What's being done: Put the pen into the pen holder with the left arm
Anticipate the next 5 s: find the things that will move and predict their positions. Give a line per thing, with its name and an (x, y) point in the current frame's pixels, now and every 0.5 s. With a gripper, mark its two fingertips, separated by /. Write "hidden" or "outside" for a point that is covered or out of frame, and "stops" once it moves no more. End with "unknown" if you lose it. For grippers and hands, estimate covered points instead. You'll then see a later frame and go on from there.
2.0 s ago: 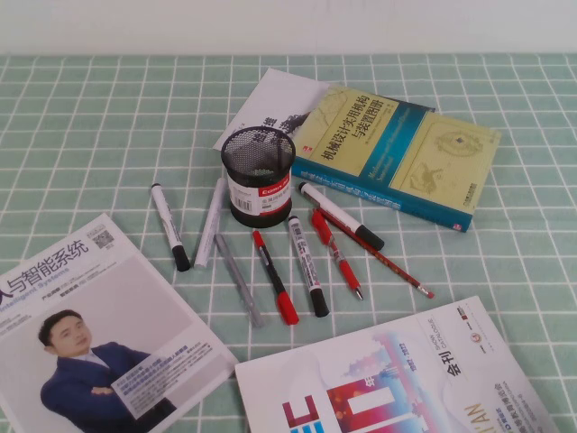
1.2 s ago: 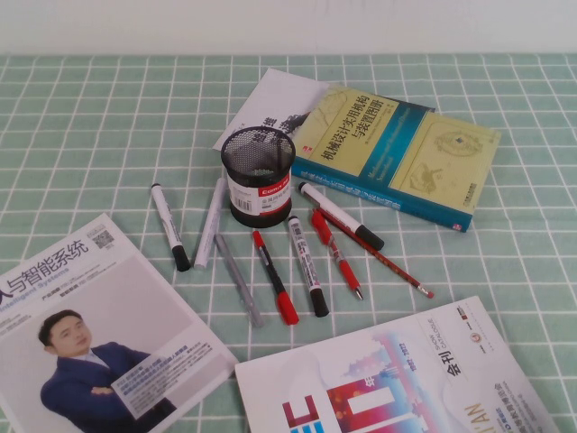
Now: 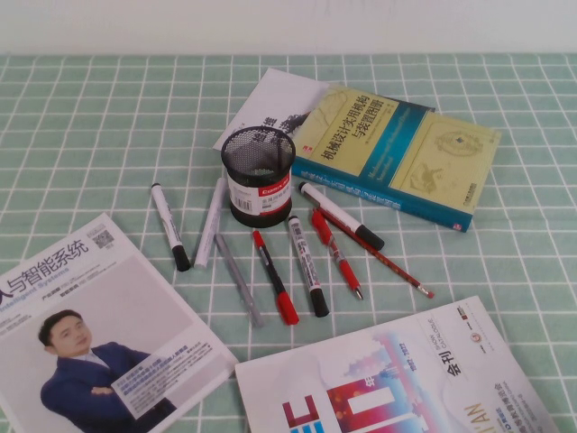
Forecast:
white marker with black cap: (170, 227) (170, 227) (170, 227) (170, 227) (170, 227) (170, 227) (170, 227) (160, 229) (165, 160) (170, 90) (191, 98)
robot's left gripper: outside outside (42, 245)/(42, 245) (147, 215)/(147, 215) (168, 198)/(168, 198) (147, 204)/(178, 201) (150, 230)/(180, 226) (157, 230)/(166, 229) (162, 194)/(171, 194) (172, 95)/(181, 96) (185, 112)/(194, 115)

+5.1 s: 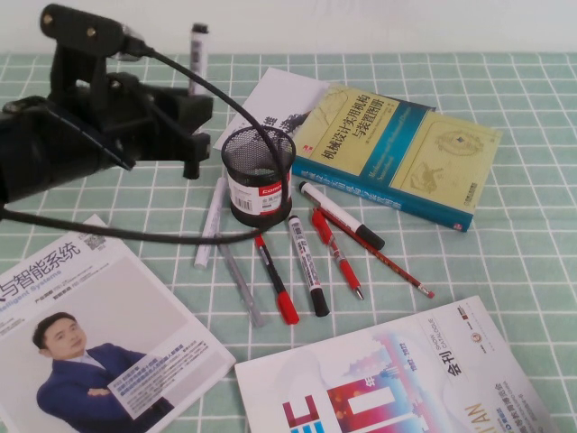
white marker with black cap: (196, 100) (257, 139) (264, 141) (277, 135) (251, 103) (247, 89) (240, 111) (254, 138) (276, 164) (270, 155) (272, 157)
robot's left gripper: (198, 100)/(207, 104) (255, 138)/(263, 144) (256, 138)/(263, 144) (288, 152)/(296, 159) (238, 92)/(249, 97) (240, 81)/(250, 84) (238, 112)/(247, 113) (229, 119)/(250, 122) (216, 80)/(219, 81) (122, 176)/(123, 176) (82, 204)/(83, 204)

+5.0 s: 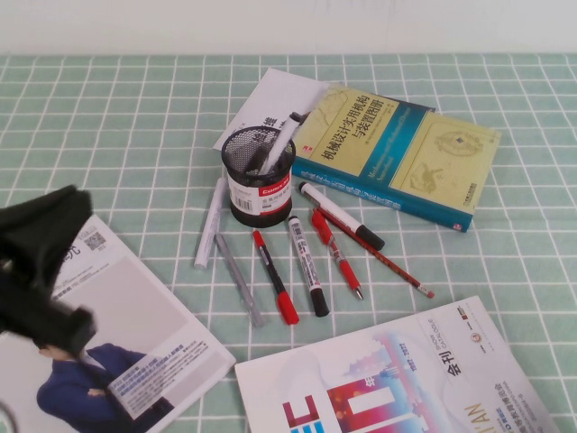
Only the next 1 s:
robot's left gripper: (82, 204)/(83, 204) outside outside

